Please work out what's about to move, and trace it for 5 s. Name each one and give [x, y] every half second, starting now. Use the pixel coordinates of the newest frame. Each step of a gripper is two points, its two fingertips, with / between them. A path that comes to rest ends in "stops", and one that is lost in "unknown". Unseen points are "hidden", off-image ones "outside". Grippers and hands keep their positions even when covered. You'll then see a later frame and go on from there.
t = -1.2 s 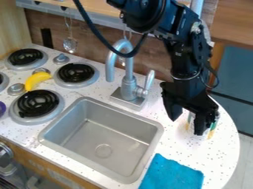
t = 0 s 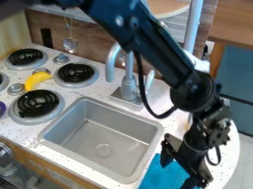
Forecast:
blue cloth: [173, 182] [173, 182] [181, 179] [201, 170] [217, 161] [214, 163] [204, 170] [195, 176] [189, 179] [190, 177] [191, 174]
labeled tin can: [202, 122] [202, 122] [202, 122] [202, 121] [203, 119] [204, 117] stops
black robot gripper: [163, 167]/[184, 188] [162, 175]/[185, 188] [169, 176]/[192, 188] [191, 165]/[211, 182] [207, 156]/[227, 173] [205, 158]/[225, 174] [194, 166]/[215, 180] [184, 173]/[205, 186] [178, 176]/[199, 188] [179, 173]/[199, 188] [180, 171]/[200, 188]

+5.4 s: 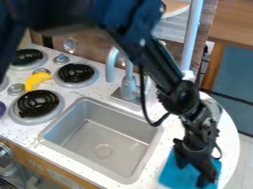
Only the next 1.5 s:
black robot gripper: [181, 168]/[200, 187] [156, 169]/[176, 188] [132, 170]/[153, 188] [107, 171]/[129, 188]

